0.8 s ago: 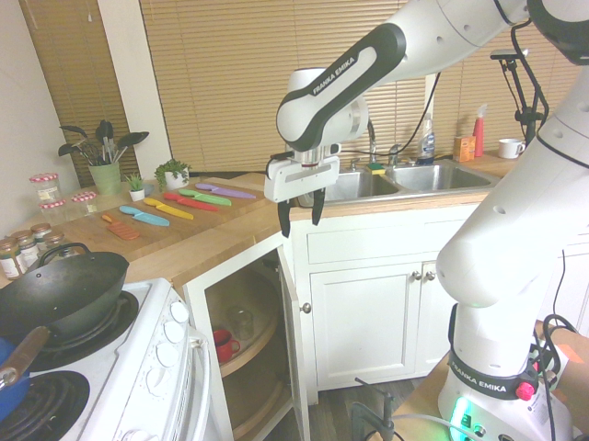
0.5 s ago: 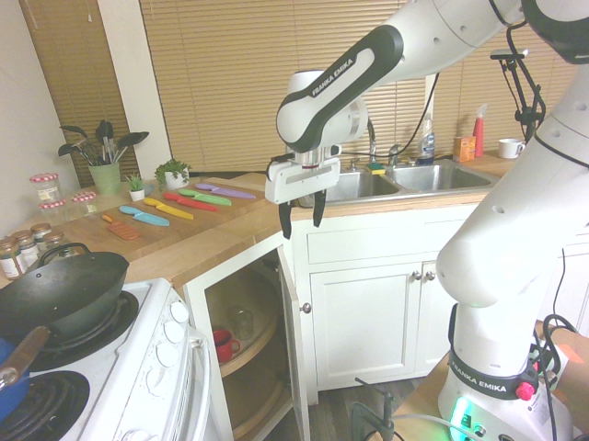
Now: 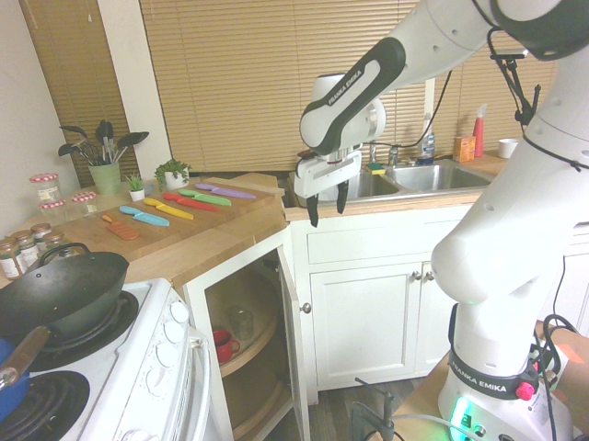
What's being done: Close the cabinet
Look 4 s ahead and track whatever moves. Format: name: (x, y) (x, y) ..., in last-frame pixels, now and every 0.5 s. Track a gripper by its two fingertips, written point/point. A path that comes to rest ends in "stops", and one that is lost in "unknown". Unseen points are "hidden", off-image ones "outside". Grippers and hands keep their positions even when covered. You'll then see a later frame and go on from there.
white cabinet door with metal knob: (294, 351) (294, 351) (294, 351) (294, 351) (294, 351) (294, 351) (291, 351) (272, 349) (258, 344)
robot gripper: (315, 226)/(341, 213) (321, 257)/(344, 244) (314, 274)/(335, 261) (306, 291)/(325, 277) (305, 291)/(319, 280) (304, 289)/(312, 281) (294, 291)/(299, 287) (256, 290)/(260, 288) (254, 289)/(257, 286)

